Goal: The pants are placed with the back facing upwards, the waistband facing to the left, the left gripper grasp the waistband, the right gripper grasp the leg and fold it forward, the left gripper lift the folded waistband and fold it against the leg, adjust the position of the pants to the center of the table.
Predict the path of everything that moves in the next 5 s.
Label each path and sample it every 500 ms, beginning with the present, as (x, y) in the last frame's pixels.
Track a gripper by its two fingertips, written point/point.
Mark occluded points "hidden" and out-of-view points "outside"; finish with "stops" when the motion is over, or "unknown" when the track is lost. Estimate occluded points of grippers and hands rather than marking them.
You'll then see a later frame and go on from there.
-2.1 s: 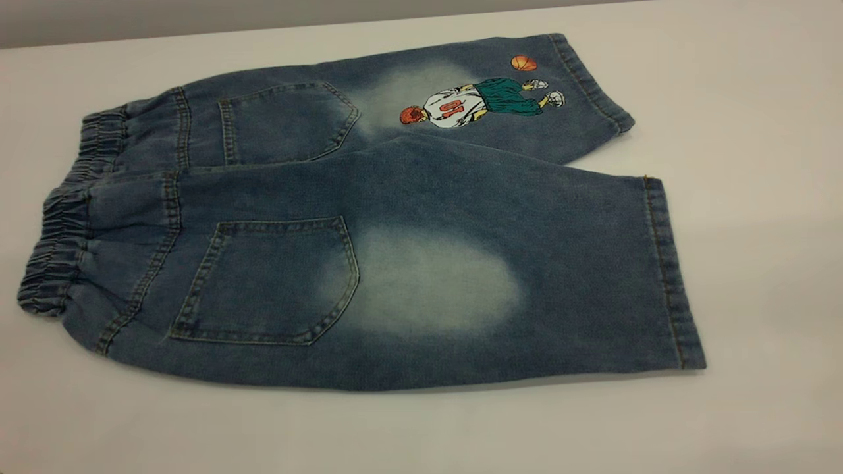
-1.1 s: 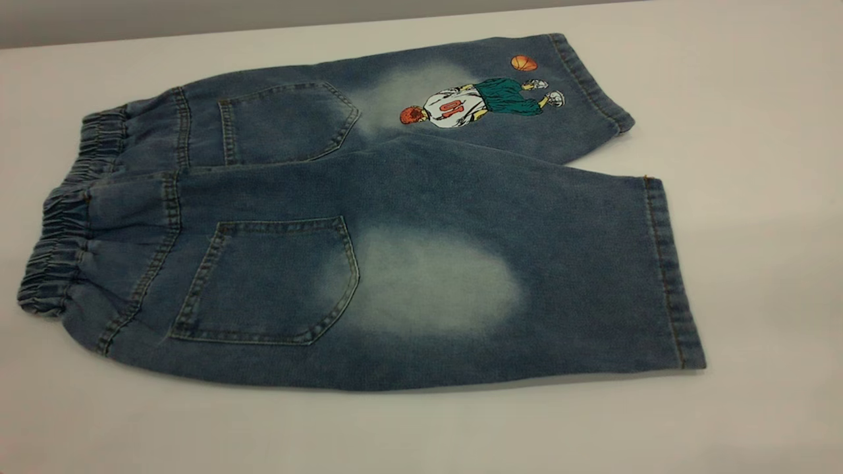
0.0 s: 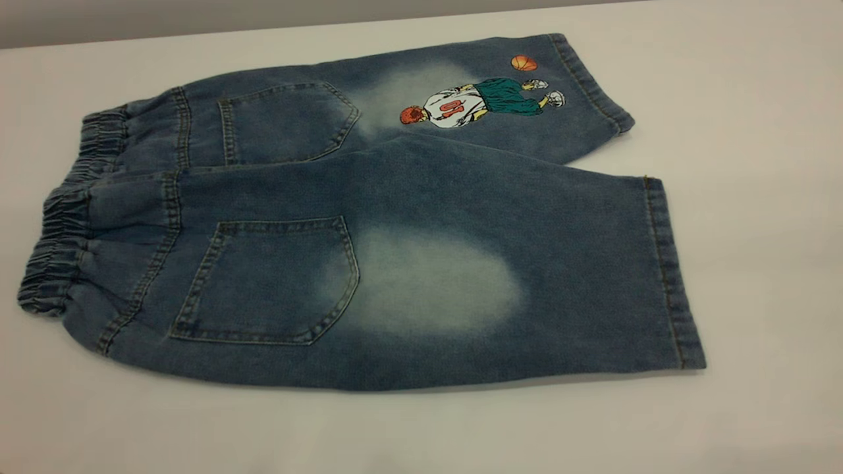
robot's right gripper: outside outside outside (650, 138)/(667, 182) (640, 277)/(661, 322) (641, 365)/(669, 409) (646, 360)/(677, 398) (646, 336)/(677, 368) (652, 304)/(682, 329) (656, 353)/(682, 374) (622, 293)/(647, 330)

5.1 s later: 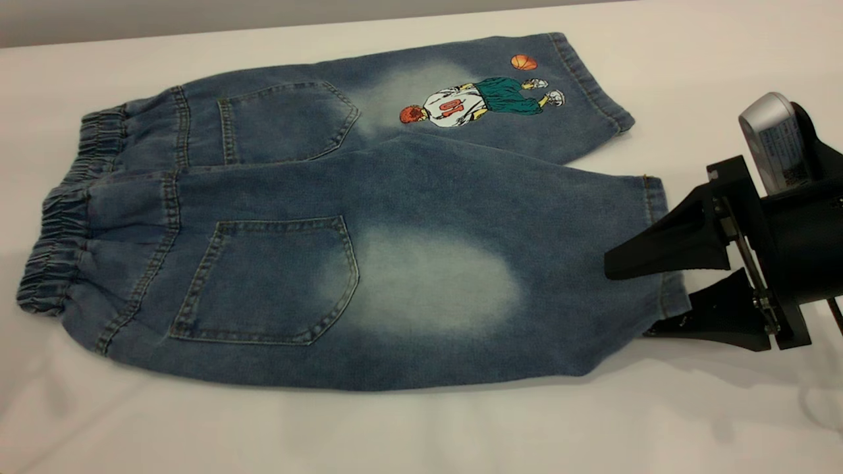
blue denim pants: (358, 221) (357, 221) (357, 221) (357, 221) (357, 221) (357, 221) (357, 221) (355, 219) (354, 204) (354, 180) (355, 155)
robot's left gripper: outside outside outside outside/(16, 192) outside/(65, 238) (14, 285)/(82, 267) (34, 302)/(100, 284) (63, 301)/(95, 292) (65, 293)/(81, 289) (93, 163)/(109, 159) (107, 117)/(123, 113)
robot's right gripper: (619, 283)/(642, 321) (631, 306)/(635, 312) (652, 334)/(653, 335) (647, 332)/(648, 333) (648, 332)/(648, 333) (648, 332)/(649, 333) (648, 332)/(649, 333) (648, 332)/(648, 333) (629, 297)/(630, 298) (625, 232)/(626, 234) (617, 153)/(617, 154)

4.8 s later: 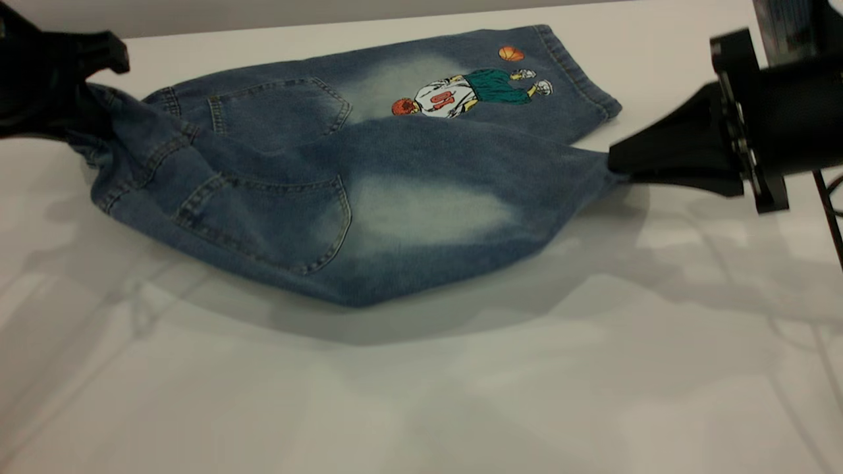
blue denim pants: (354, 165) (357, 141) (358, 113) (361, 91) (361, 82) (355, 72) (349, 66) (349, 66) (345, 70) (337, 76) (344, 81)
robot's left gripper: (106, 133)/(122, 129) (107, 98)/(122, 93) (89, 73)/(106, 69) (71, 38)/(89, 34) (95, 35)/(112, 32) (125, 19)/(141, 16) outside (159, 17)/(173, 16) (158, 9)/(172, 8) (145, 15)/(179, 13) outside
robot's right gripper: (619, 169)/(620, 170) (614, 130)/(615, 131) (614, 55)/(614, 56) (628, 11)/(629, 12) outside (615, 4)/(616, 4) outside (608, 24)/(608, 24) (609, 23)/(615, 25) outside outside

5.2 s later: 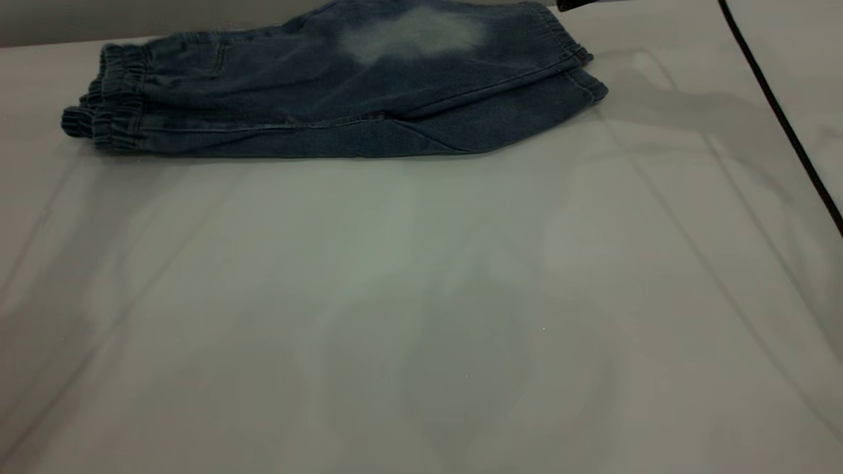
blue denim pants: (348, 83) (348, 83) (348, 83) (348, 83) (348, 83) (348, 83) (355, 82) (371, 80) (380, 79) (386, 78) (402, 90)
robot's left gripper: outside outside outside (54, 27)/(90, 8) (75, 86)/(110, 68) (86, 109)/(120, 93) (115, 126)/(147, 109) (134, 121)/(142, 116) (146, 115)/(148, 114) (152, 76)/(153, 74) outside
robot's right gripper: outside (522, 6)/(553, 16) (520, 8)/(551, 19) (520, 7)/(551, 19) (520, 6)/(552, 19) (520, 7)/(551, 19) (519, 6)/(551, 19) outside/(547, 11) (477, 10)/(515, 11) (488, 82)/(521, 78) (485, 137)/(516, 134)

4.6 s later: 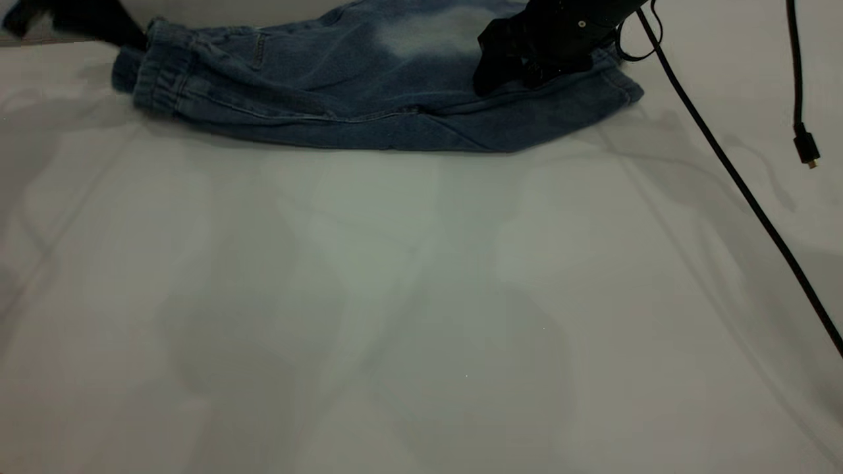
blue denim pants: (387, 78) (408, 94) (427, 95) (438, 96) (449, 97) (459, 98) (468, 101) (476, 103) (480, 106) stops
robot's left gripper: (154, 44)/(155, 43) outside outside outside outside outside outside outside outside outside outside
robot's right gripper: (488, 94)/(520, 90) (482, 149)/(512, 148) (467, 110)/(496, 111) outside (561, 90)/(593, 76) (558, 89)/(590, 75) (594, 8)/outside outside outside outside outside

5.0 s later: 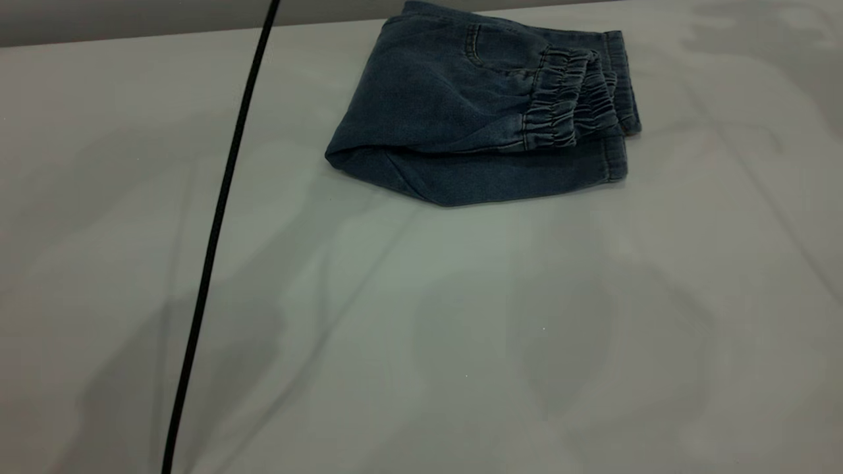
blue denim pants: (482, 111) (482, 111) (482, 111) (482, 111) (482, 111) (479, 113) (462, 124) (457, 127) stops
robot's left gripper: outside (428, 14)/(470, 32) (426, 94)/(463, 113) (423, 103)/(462, 121) (426, 64)/(468, 81) (458, 59)/(498, 75) (416, 104)/(454, 123) (445, 66)/(486, 80) outside/(502, 12) (466, 53)/(503, 67) (456, 91)/(490, 104)

